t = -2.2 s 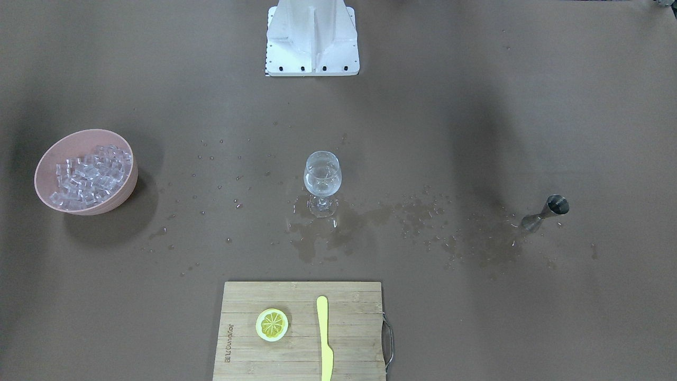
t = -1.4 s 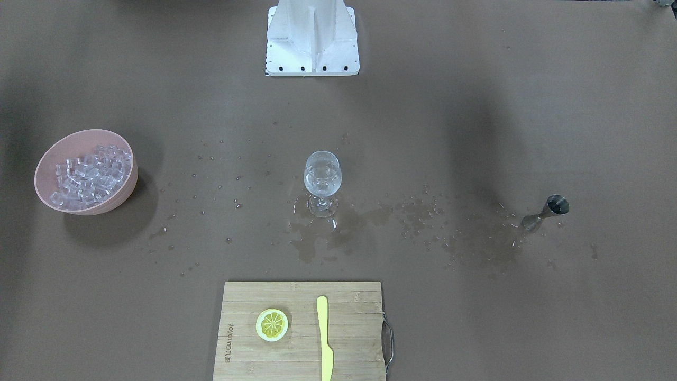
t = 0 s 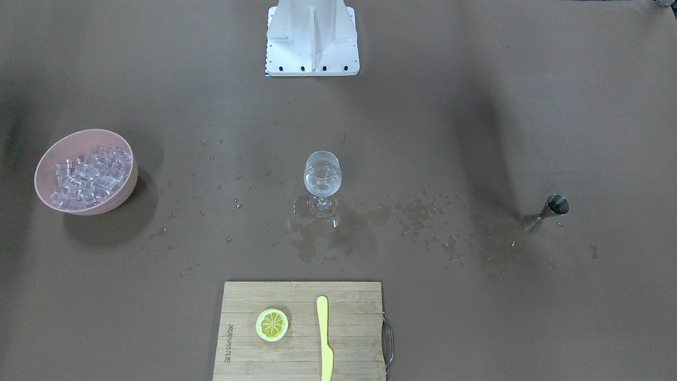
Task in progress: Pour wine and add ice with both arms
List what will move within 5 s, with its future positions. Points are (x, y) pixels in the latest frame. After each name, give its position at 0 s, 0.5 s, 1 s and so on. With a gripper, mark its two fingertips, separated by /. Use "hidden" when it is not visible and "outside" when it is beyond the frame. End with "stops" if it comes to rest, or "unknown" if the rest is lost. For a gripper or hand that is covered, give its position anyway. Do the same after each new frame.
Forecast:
robot's left gripper: outside outside/(669, 143) outside/(642, 158) (650, 181)/(609, 167) (606, 185)/(567, 173) (583, 187)/(545, 176) (562, 200)/(525, 191) (570, 213)/(533, 206) (570, 219)/(533, 213) (568, 221)/(531, 214) (563, 222)/(536, 218)

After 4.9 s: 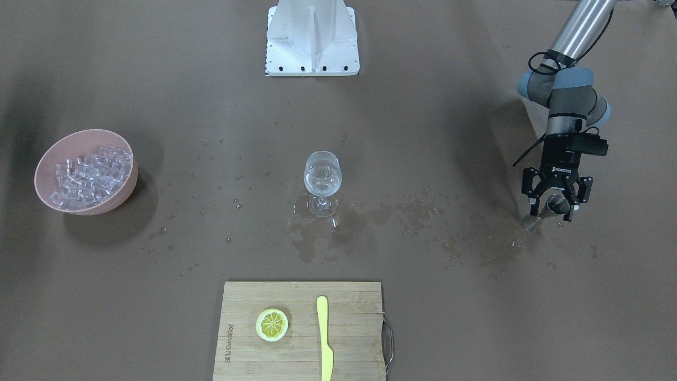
steel jigger: (545, 213) (514, 211) (483, 210) (451, 209) (420, 191) (393, 178) (373, 170) (364, 169) (358, 168) (354, 168) (351, 166)
robot's left gripper: (565, 222)/(534, 217) (549, 221)/(536, 218) (504, 218)/(491, 213) (461, 218)/(446, 213) (418, 203)/(403, 197) (391, 184)/(377, 178) (366, 178)/(354, 174) (358, 177)/(349, 174) (360, 177)/(352, 174) (354, 176)/(347, 173) (349, 174)/(345, 171)

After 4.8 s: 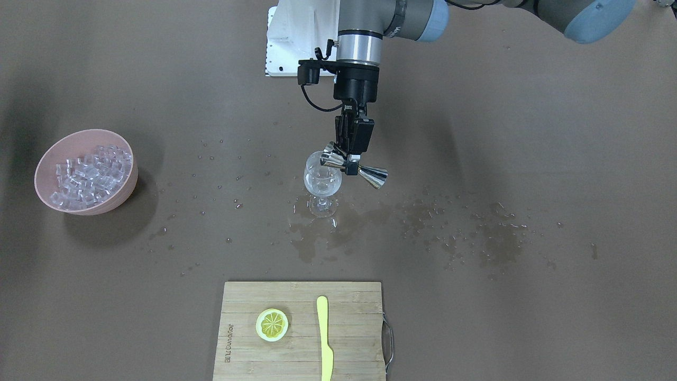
steel jigger: (352, 167) (349, 164) (351, 163) (360, 163) (392, 169) (424, 174) (498, 188) (542, 202) (567, 211) (565, 214) (563, 216)
robot's left gripper: (351, 175)/(346, 172) (346, 172)/(344, 169) (345, 171)/(345, 168) (351, 170)/(353, 166) (363, 166)/(361, 163) (436, 186)/(423, 182) (515, 200)/(500, 197) (568, 217)/(554, 214) (572, 223)/(559, 220) (572, 225)/(559, 223) (573, 224)/(555, 220)

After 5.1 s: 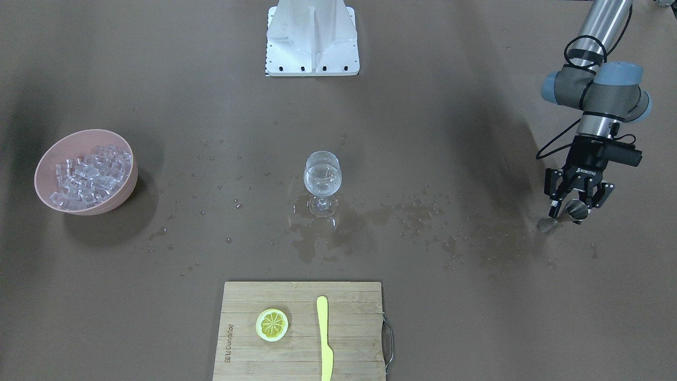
clear ice cube: (92, 164) (92, 164) (92, 164) (92, 164) (92, 164) (92, 164) (92, 164) (92, 164) (91, 164) (119, 162) (220, 154)
robot's left gripper: (574, 224)/(553, 219) (596, 222)/(558, 212) (643, 212)/(606, 199) outside/(653, 185) outside/(658, 169) outside/(664, 179) stops
robot's right gripper: outside outside outside outside (29, 171)/outside (94, 147)/(50, 169) (100, 159)/(59, 178) (109, 162)/(74, 179) (100, 169)/(89, 175) (112, 160)/(102, 165) (230, 151)/(218, 155)

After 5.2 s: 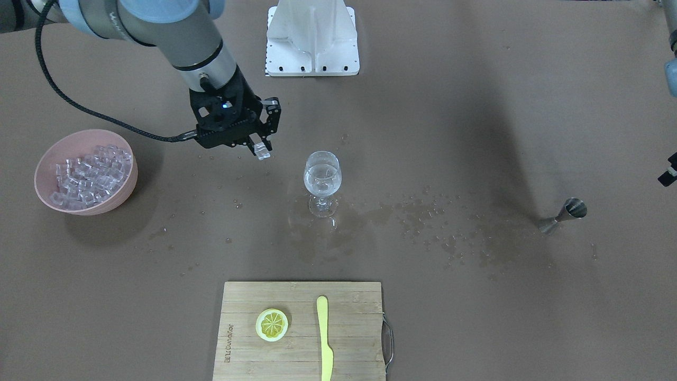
clear ice cube: (261, 151) (307, 152) (317, 162) (321, 173) stops
robot's left gripper: outside/(663, 183) outside/(662, 184) outside/(660, 185) outside/(658, 187) outside/(656, 192) outside/(649, 195) outside/(647, 185) outside/(651, 189) outside outside outside
robot's right gripper: (270, 152)/(259, 156) (320, 155)/(308, 158) (332, 158)/(321, 161) (340, 160)/(319, 166) (325, 161)/(278, 172) (178, 179)/(129, 194) (31, 202)/outside outside outside outside outside

